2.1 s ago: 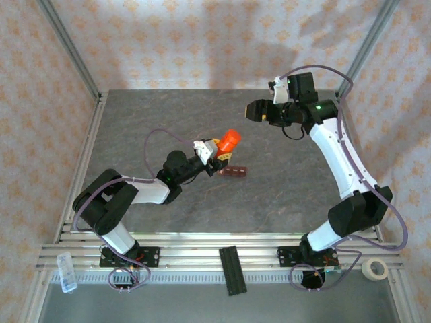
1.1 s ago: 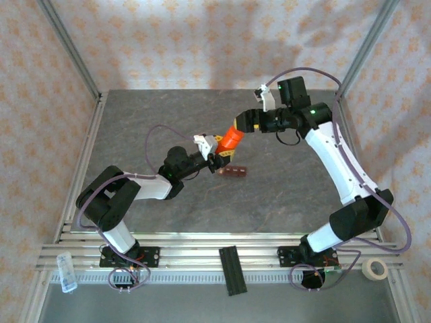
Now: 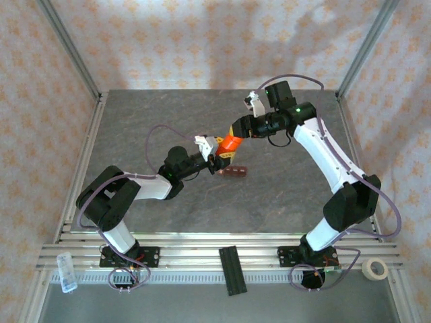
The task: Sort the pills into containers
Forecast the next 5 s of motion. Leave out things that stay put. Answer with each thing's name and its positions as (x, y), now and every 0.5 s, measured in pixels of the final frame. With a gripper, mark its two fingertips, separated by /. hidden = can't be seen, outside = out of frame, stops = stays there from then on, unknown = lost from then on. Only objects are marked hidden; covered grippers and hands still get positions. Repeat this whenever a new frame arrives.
robot's right gripper: (232, 133)/(240, 133) (232, 134)/(239, 135) (232, 132)/(240, 135) (229, 122)/(244, 126) (238, 113)/(254, 117) (243, 118)/(259, 119) (235, 131)/(248, 130) (232, 136)/(242, 135) (231, 136)/(238, 136) (229, 135)/(241, 139) (236, 121)/(251, 124)

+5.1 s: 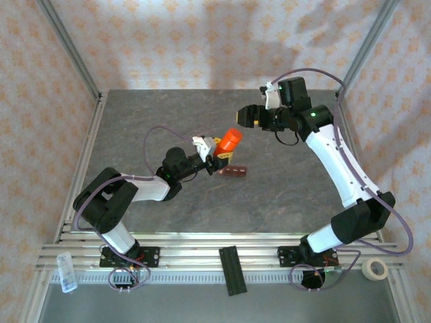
robot's right gripper: (238, 119)/(254, 121) (240, 122)/(257, 122) (242, 117)/(263, 119) (239, 125)/(256, 125) (230, 135)/(243, 134) (231, 137)/(239, 137) (229, 138)/(237, 140) (233, 121)/(250, 127) (233, 133)/(247, 129) (229, 141)/(241, 137) (228, 142)/(240, 139)

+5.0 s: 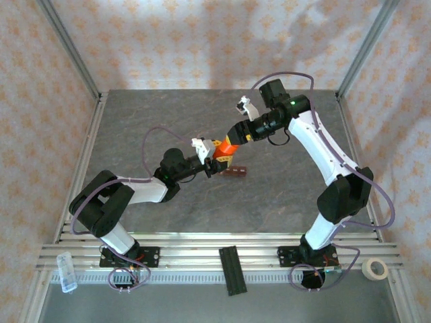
robot's right gripper: (228, 142)/(240, 139) (230, 138)/(240, 135) (231, 138)/(239, 136) (230, 139)/(238, 137) (229, 139)/(236, 141) (225, 133)/(236, 139) (232, 116)/(248, 117) (232, 138)/(243, 134) (233, 141)/(241, 138) (231, 142)/(238, 141) (228, 140)/(236, 143)

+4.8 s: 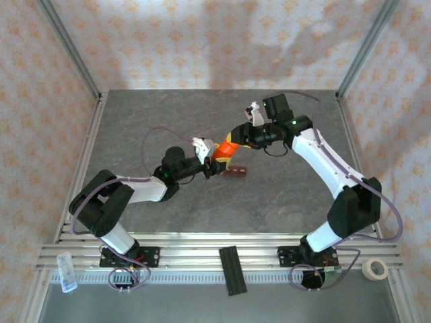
robot's right gripper: (230, 141)/(237, 143) (225, 134)/(238, 140) (229, 129)/(243, 126) (230, 140)/(241, 138) (230, 141)/(237, 140) (230, 139)/(238, 142) (236, 118)/(251, 121) (233, 136)/(245, 136) (234, 138)/(244, 138) (233, 139)/(241, 139) (231, 140)/(238, 141)

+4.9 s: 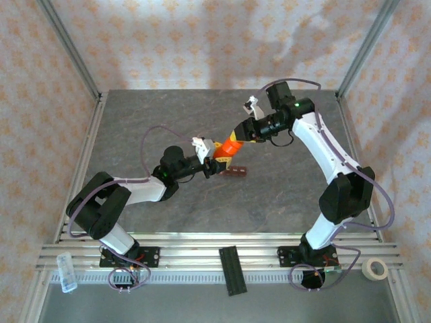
orange pill bottle: (229, 148) (226, 151) (228, 146) (231, 148) (232, 149) (232, 149) (245, 140) (264, 136) (272, 143) (272, 148) (273, 147)
robot's left gripper: (225, 147)/(231, 157) (221, 152)/(228, 160) (225, 146)/(232, 154) (231, 144)/(237, 154) (232, 145)/(237, 154) (232, 147)/(237, 156) (224, 140)/(238, 160) (207, 135)/(224, 152) (199, 133)/(218, 146) (182, 131)/(205, 136) (182, 130)/(206, 135)
robot's right gripper: (233, 139)/(239, 140) (226, 139)/(233, 143) (235, 126)/(250, 131) (232, 135)/(247, 134) (231, 140)/(241, 139) (233, 139)/(241, 140) (246, 130)/(254, 132) (268, 122)/(278, 126) (275, 132)/(284, 135) (274, 139)/(283, 143) (269, 137)/(285, 144)

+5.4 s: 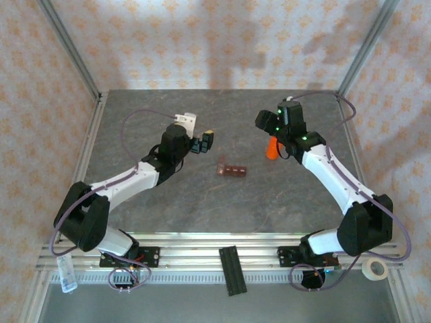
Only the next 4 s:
robot's left gripper: (185, 125)/(209, 132) (195, 127)/(214, 132) (208, 134)/(208, 134) (210, 136)/(210, 136) (214, 139)/(214, 139) (220, 145)/(220, 145) (220, 150)/(220, 150) (222, 153)/(222, 154) (224, 157)/(224, 157)
robot's right gripper: (262, 117)/(278, 124) (245, 153)/(261, 156) (243, 168)/(258, 170) (240, 167)/(256, 169) (238, 170)/(253, 171) stops

